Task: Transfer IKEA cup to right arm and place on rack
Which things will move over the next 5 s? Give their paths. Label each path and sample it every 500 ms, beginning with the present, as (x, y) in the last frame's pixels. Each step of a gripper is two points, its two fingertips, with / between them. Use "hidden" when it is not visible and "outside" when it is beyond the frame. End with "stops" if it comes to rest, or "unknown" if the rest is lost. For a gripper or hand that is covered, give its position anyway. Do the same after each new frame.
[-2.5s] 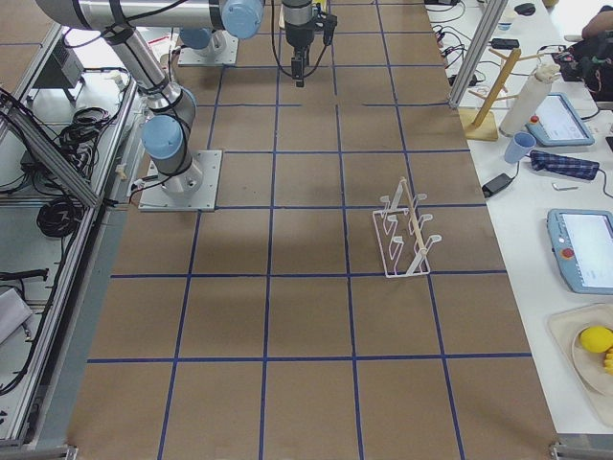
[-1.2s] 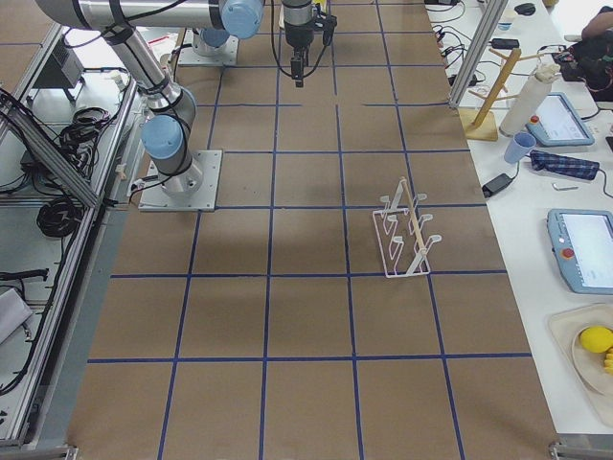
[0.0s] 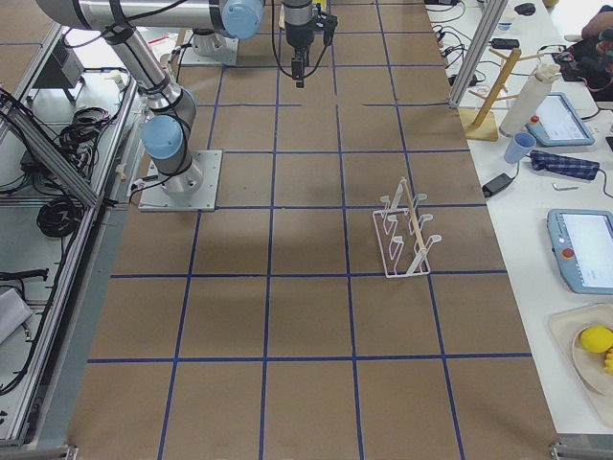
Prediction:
robot's left gripper: outside outside outside outside outside outside outside outside outside (314, 4)/(314, 3) (315, 2)/(315, 0)
robot's right gripper: (306, 68)/(300, 87) (306, 68)/(300, 87) (306, 68)/(300, 87) (306, 67)/(301, 87) (306, 67)/(301, 87) (307, 67)/(301, 87) (307, 52)/(302, 75) (306, 22)/(302, 50) outside/(305, 23) outside/(309, 19) outside/(311, 18)

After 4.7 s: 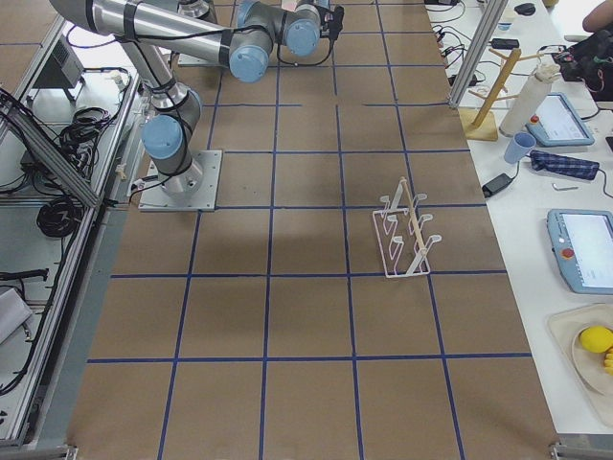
robot's left gripper: (314, 2)/(314, 1) (315, 1)/outside (312, 1)/outside (309, 0)/outside (309, 0)/outside outside outside (307, 5)/outside (308, 4)/outside (305, 10)/outside (313, 23)/(319, 13)
robot's right gripper: outside/(310, 17) outside/(312, 18) outside/(312, 14) outside/(310, 12) outside/(309, 11) outside/(307, 7) outside/(307, 4) outside/(308, 4) outside/(316, 6) (335, 5)/(325, 25) (332, 37)/(325, 59)

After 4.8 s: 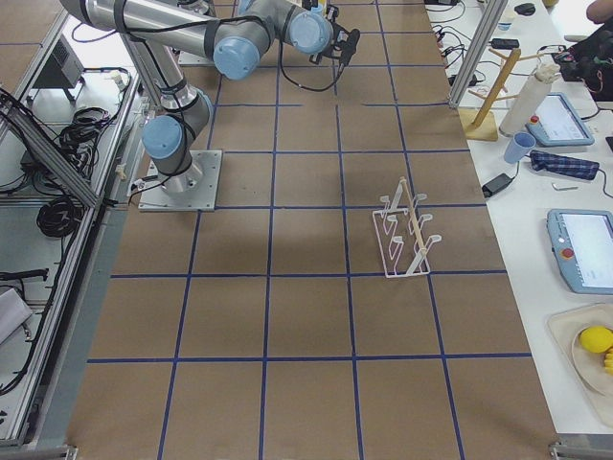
light blue cup: hidden (325, 83) (341, 119) (360, 154) (378, 173) (387, 184) (387, 190) (384, 197) (381, 200) (379, 204) (378, 206)
robot's left gripper: (309, 21)/(316, 7) (321, 14)/(325, 13) outside outside outside outside outside outside stops
robot's right gripper: (334, 25)/(325, 46) (328, 66)/(326, 88) (340, 112)/(344, 130) (361, 142)/(368, 160) (380, 161)/(390, 178) (386, 170)/(395, 186) (385, 175)/(395, 191) (382, 183)/(391, 200) (380, 188)/(389, 205) (378, 192)/(386, 210) (377, 196)/(384, 214)

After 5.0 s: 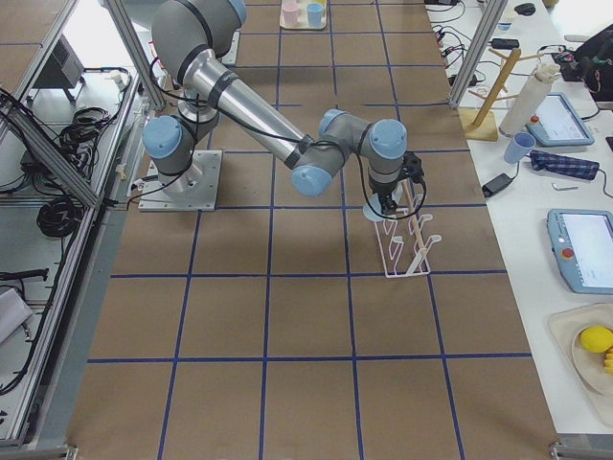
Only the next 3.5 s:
robot's right gripper: (377, 196)/(384, 213) (376, 196)/(384, 216) (372, 186)/(382, 212) (351, 135)/(354, 162) (328, 87)/(326, 110) (316, 61)/(314, 81) (304, 58)/(302, 77) (303, 61)/(300, 81)

